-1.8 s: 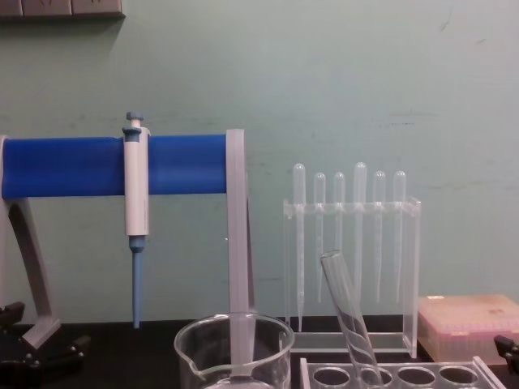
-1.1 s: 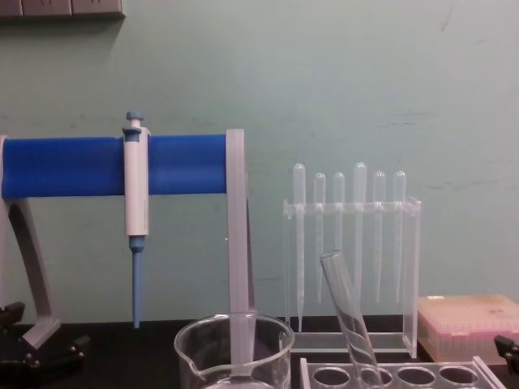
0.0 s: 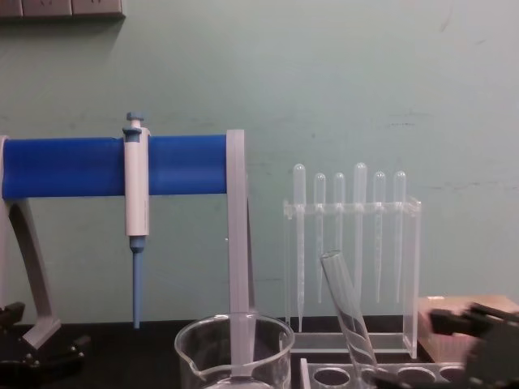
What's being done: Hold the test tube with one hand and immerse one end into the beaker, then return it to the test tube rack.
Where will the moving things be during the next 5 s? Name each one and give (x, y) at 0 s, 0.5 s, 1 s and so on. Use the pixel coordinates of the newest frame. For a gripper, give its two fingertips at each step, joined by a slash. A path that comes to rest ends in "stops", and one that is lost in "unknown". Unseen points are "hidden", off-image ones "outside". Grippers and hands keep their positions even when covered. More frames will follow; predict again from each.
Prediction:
glass test tube: (365, 358) (365, 358) (365, 358) (366, 355) (384, 280) (390, 249) stops
robot's right gripper: (383, 385)/(432, 321) (311, 345)/(363, 294) (315, 331)/(353, 296) (328, 315)/(343, 302) (355, 225)/(369, 219) (363, 188)/(378, 183) (363, 192)/(378, 187) stops

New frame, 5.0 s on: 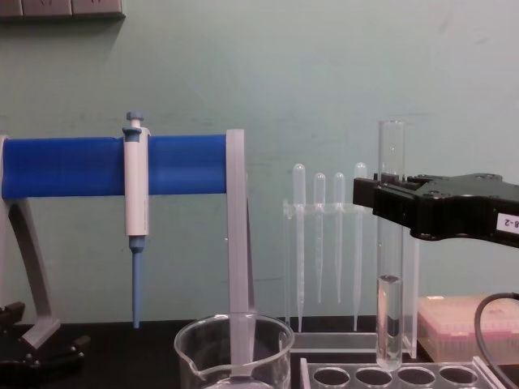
glass test tube: (390, 246) (390, 246) (390, 246) (390, 246) (390, 246) (338, 265) (286, 284) (243, 308) (234, 351) stops
robot's right gripper: (362, 193)/(377, 188) (362, 193)/(377, 188) (363, 194)/(377, 188) (362, 193)/(377, 188) (362, 193)/(377, 188) (355, 186)/(370, 181) (234, 141)/(251, 137) (220, 267)/(237, 259) (206, 302)/(222, 293) stops

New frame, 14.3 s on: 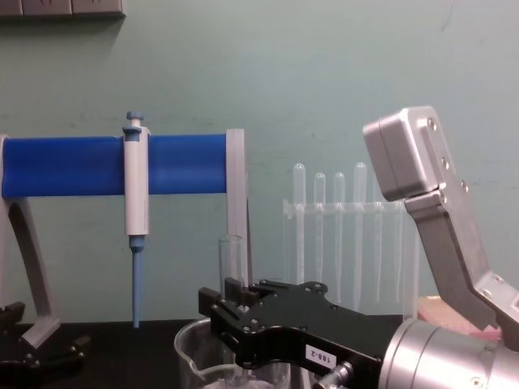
glass test tube: (235, 348) (235, 321) (235, 294) (268, 254) (353, 195) (383, 256) (379, 309) (372, 335) (365, 356) (363, 362) (363, 362)
robot's right gripper: (207, 300)/(224, 292) (207, 300)/(224, 292) (207, 296)/(223, 287) (212, 159)/(230, 154) (324, 102)/(342, 98) (360, 212)/(376, 205) (347, 260)/(363, 252) (345, 307)/(360, 296) (343, 324)/(377, 300) (461, 314)/outside outside

